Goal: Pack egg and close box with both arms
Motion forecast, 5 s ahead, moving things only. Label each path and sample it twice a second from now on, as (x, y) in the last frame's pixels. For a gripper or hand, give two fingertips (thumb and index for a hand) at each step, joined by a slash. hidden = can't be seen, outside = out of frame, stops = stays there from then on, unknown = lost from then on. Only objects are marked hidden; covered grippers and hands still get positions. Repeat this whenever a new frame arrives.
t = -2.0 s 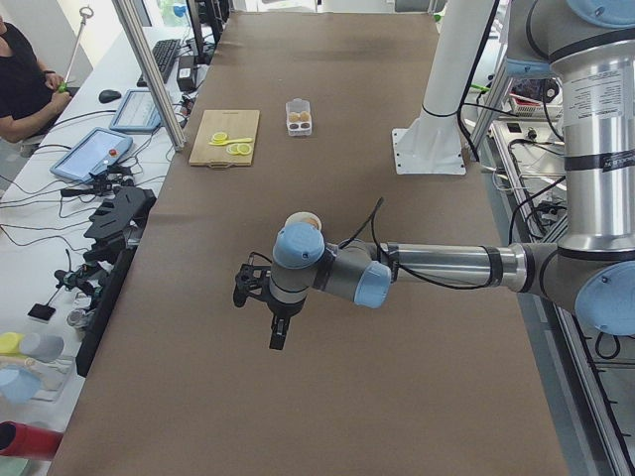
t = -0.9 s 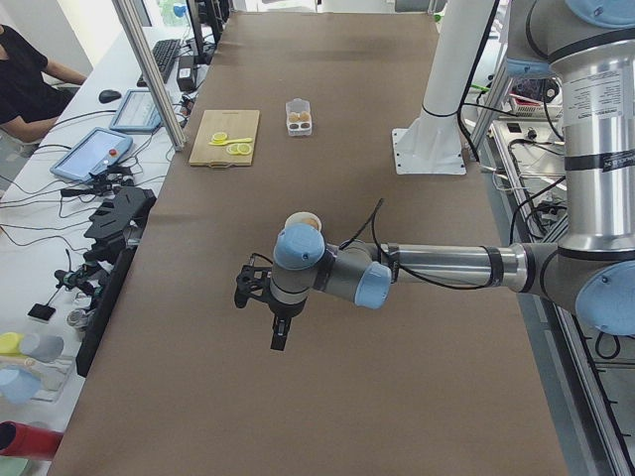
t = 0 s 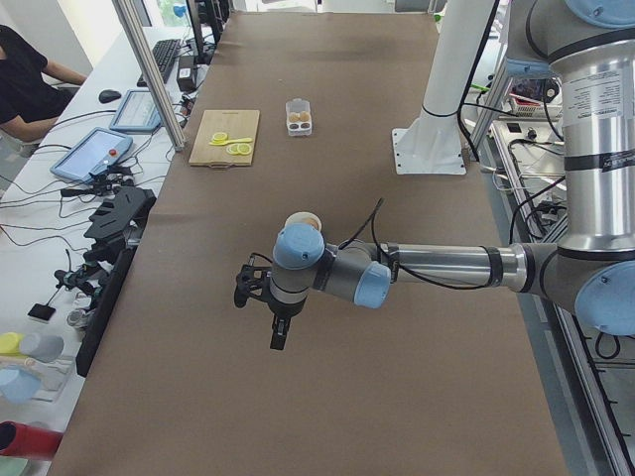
robot's left gripper: (277, 343)/(284, 308) (277, 343)/(284, 309) (276, 342)/(283, 307) (262, 324)/(270, 290) (248, 277)/(249, 244) (239, 227)/(234, 199) (266, 212)/(267, 188) (287, 214)/(290, 195) (294, 226)/(298, 209) (299, 229)/(304, 213) (299, 230)/(304, 215)
robot's right gripper: (320, 9)/(320, 3) (321, 9)/(320, 3) (321, 9)/(321, 3) (320, 8)/(320, 2) (319, 8)/(319, 2) (313, 12)/(313, 6) (306, 20)/(307, 15) (305, 27)/(307, 23) (305, 30)/(307, 26) stops

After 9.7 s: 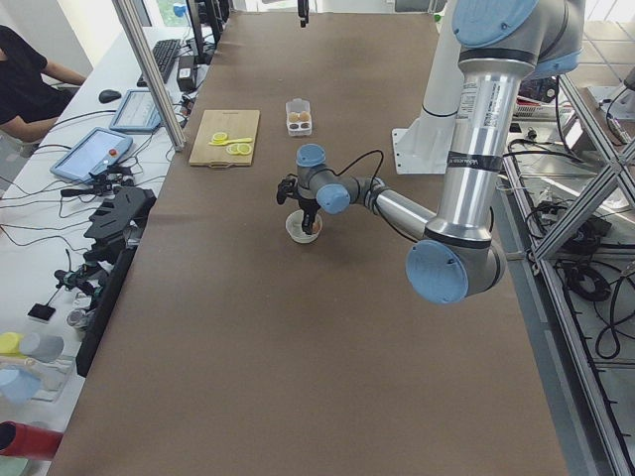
brown egg: (314, 226) (312, 219) (305, 202) (288, 165) (299, 139) (300, 127) (298, 120) (296, 114) (294, 114) stops
robot's left gripper: (309, 233)/(312, 223) (311, 231)/(314, 220) (303, 210)/(305, 199) (290, 171)/(290, 159) (300, 144)/(301, 133) (304, 128)/(305, 119) (299, 121)/(300, 112) (297, 120)/(298, 111) (293, 119)/(294, 110) stops

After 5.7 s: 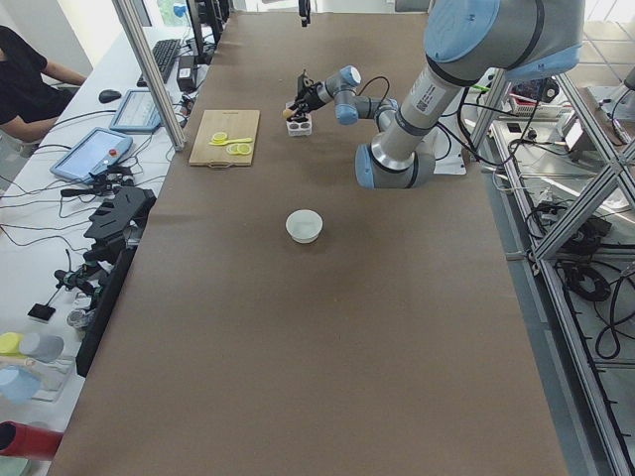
robot's left gripper: (288, 120)/(288, 111) (288, 120)/(289, 111) (288, 120)/(289, 111) (289, 121)/(290, 108) (290, 119)/(290, 103) (285, 114)/(286, 95) (283, 115)/(283, 96) (279, 118)/(278, 98) (279, 120)/(277, 101) stops
robot's right gripper: (306, 30)/(308, 27) (306, 30)/(308, 27) (306, 30)/(309, 27) (306, 30)/(309, 27) (306, 30)/(309, 27) (305, 31)/(307, 28) (296, 32)/(297, 30) (292, 37)/(291, 35) (289, 53)/(288, 53) (289, 69)/(290, 70) (289, 84)/(291, 86)

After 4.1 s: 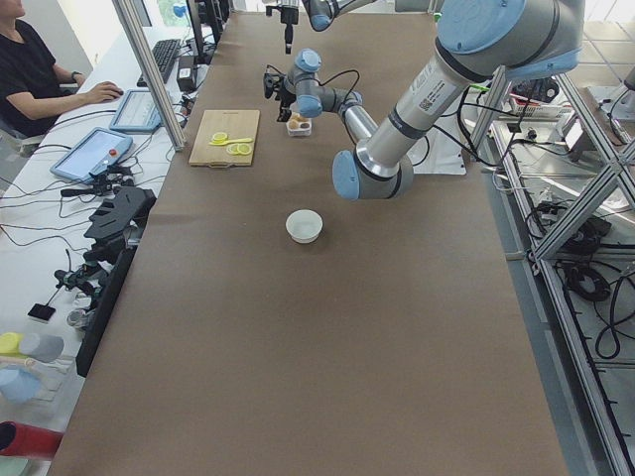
hand on the left: (112, 88)/(123, 91) (112, 88)/(123, 91) (112, 88)/(123, 91) (112, 88)/(123, 91) (112, 88)/(123, 91) (112, 88)/(123, 91) (112, 88)/(123, 91) (112, 88)/(123, 91) (112, 88)/(124, 91) (112, 88)/(124, 91) (97, 88)/(108, 92)
robot's right gripper: (289, 57)/(288, 57) (288, 74)/(290, 75) (289, 85)/(292, 87) (291, 88)/(295, 91) (294, 93)/(298, 96) (294, 96)/(298, 98) (294, 98)/(297, 100) stops

